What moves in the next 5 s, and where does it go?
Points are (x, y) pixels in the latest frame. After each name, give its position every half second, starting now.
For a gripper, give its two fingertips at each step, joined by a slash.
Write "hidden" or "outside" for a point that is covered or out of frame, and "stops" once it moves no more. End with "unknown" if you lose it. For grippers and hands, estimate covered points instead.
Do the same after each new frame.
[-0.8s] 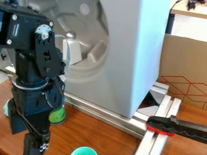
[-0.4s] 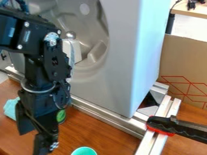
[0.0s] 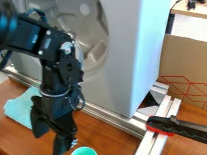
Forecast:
teal plastic cup: (84, 154) (84, 154) (84, 154) (86, 154) (71, 154) (37, 150) (11, 132) (2, 121) (1, 120) (4, 123) (6, 122)
black robot gripper: (41, 136)/(58, 154) (55, 141)/(74, 154) (65, 148)/(86, 154) outside outside (15, 142)/(19, 147) (5, 126)/(6, 129) outside outside (0, 116)/(1, 119) (0, 116)/(3, 119)

